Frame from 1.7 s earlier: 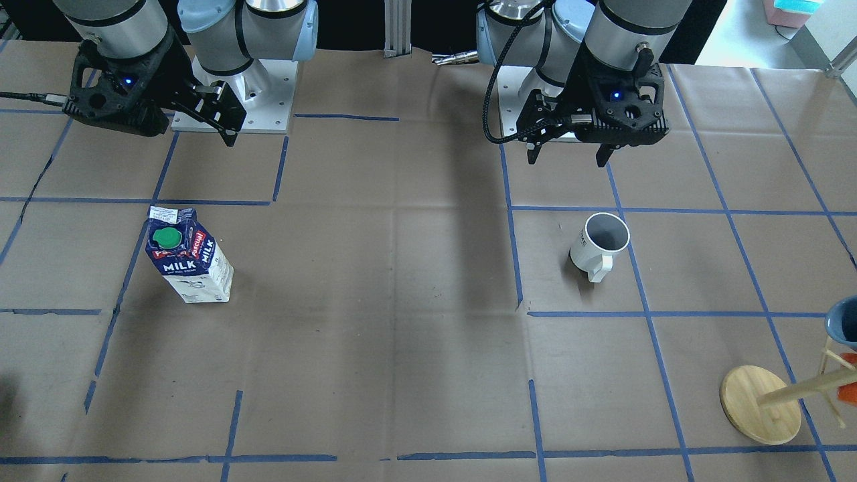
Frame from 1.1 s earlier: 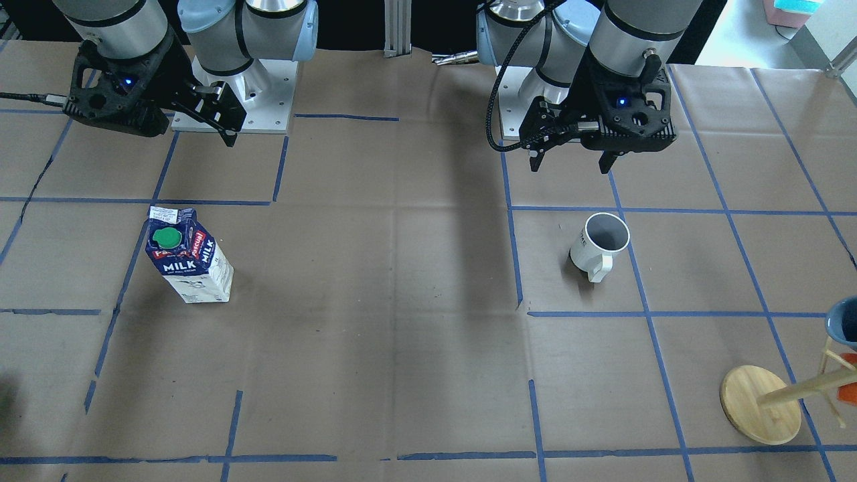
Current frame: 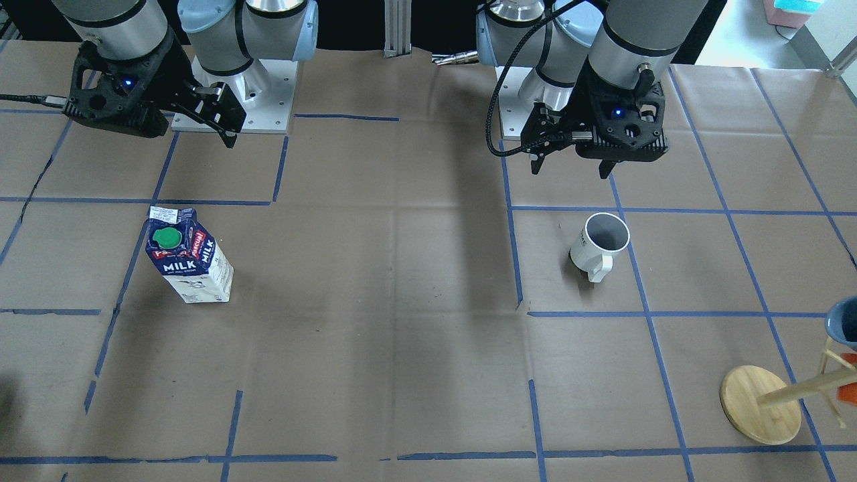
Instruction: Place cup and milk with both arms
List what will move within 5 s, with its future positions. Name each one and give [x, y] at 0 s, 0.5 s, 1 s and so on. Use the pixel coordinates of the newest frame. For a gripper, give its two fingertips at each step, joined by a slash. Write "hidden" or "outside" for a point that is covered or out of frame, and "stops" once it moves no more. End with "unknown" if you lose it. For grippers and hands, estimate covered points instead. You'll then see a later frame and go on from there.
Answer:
white mug: [599, 246] [599, 246] [599, 246] [599, 246] [599, 246] [596, 248] [592, 252] [587, 255] [536, 284] [472, 319] [441, 334]
robot's left gripper: [597, 173]/[536, 169] [622, 198]/[567, 194] [651, 227]/[601, 224] [647, 240]/[599, 237] [642, 235]/[597, 232] [632, 231]/[591, 229] [613, 233]/[605, 233] [612, 245]/[610, 245] [567, 272]/[564, 271] [493, 313]/[491, 313] [458, 338]/[456, 338]

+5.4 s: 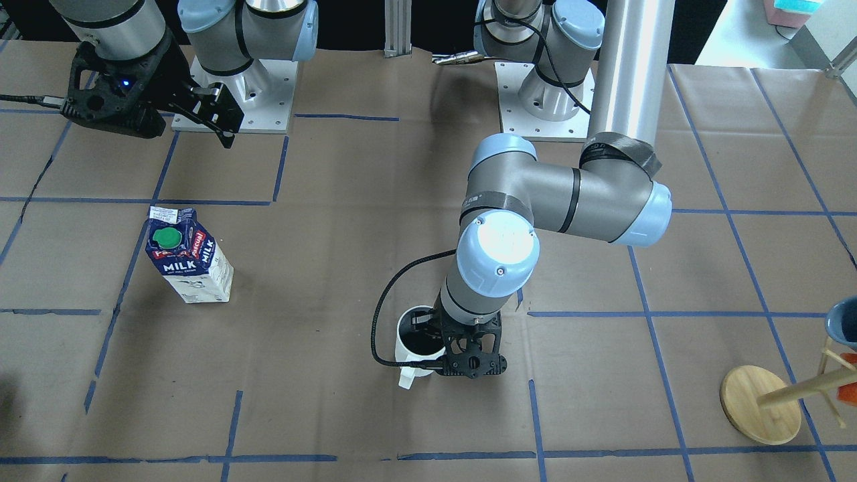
robot's left gripper: [448, 336]/[446, 336] [445, 344]/[443, 344] [449, 344]/[446, 345] [463, 340]/[434, 343] [478, 335]/[426, 339] [490, 302]/[435, 306] [525, 198]/[465, 201] [551, 123]/[489, 122] [563, 91]/[502, 88] stops
robot's right gripper: [228, 143]/[165, 131] [228, 143]/[165, 131] [228, 143]/[165, 131] [228, 143]/[165, 131] [228, 143]/[165, 131] [228, 144]/[164, 132] [209, 148]/[144, 138] [151, 154]/[85, 148] [165, 205]/[104, 197] [194, 235]/[136, 234] [203, 248]/[146, 251]

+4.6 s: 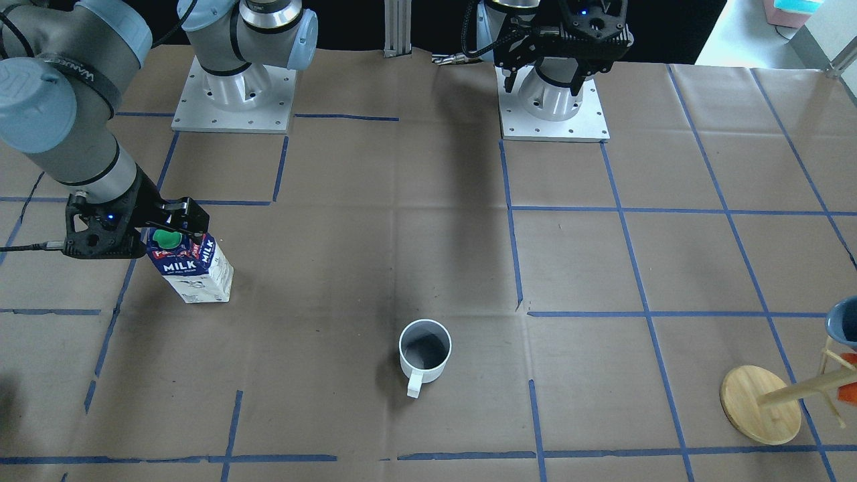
blue and white milk carton: [190, 258] [190, 258] [190, 260] [190, 265] [185, 272] [229, 314] [273, 344] [315, 359] [358, 373] stops
robot's left gripper: [569, 92]/[510, 90] [564, 95]/[507, 93] [565, 103]/[508, 100] [575, 108]/[519, 107] stops
robot's right gripper: [196, 238]/[139, 238] [202, 248]/[145, 251] [200, 249]/[147, 250] [195, 250]/[162, 252] [180, 252]/[153, 253] [201, 301]/[170, 303] [309, 341]/[278, 343] [357, 358]/[329, 358] [379, 361]/[352, 361] [380, 360]/[340, 360] [377, 351]/[311, 351]

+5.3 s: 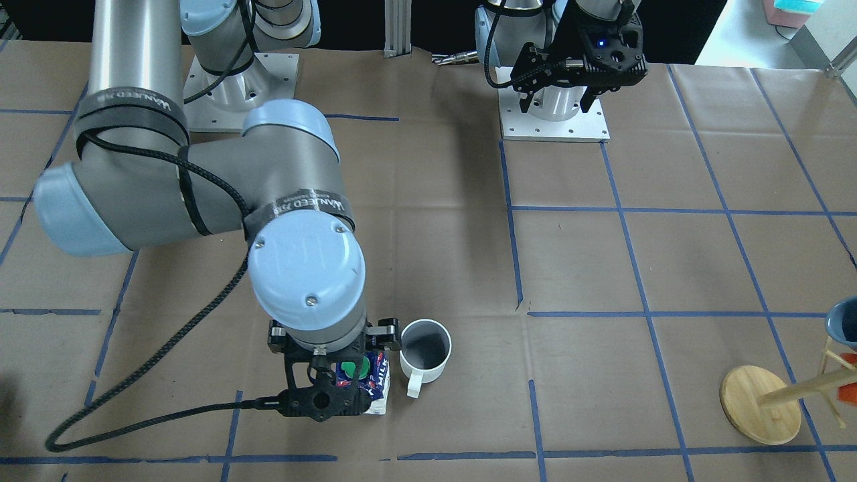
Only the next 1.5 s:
robot's right gripper: [338, 319]/[269, 322] [240, 226]/[167, 225] [238, 173]/[173, 168] [239, 174]/[173, 168]

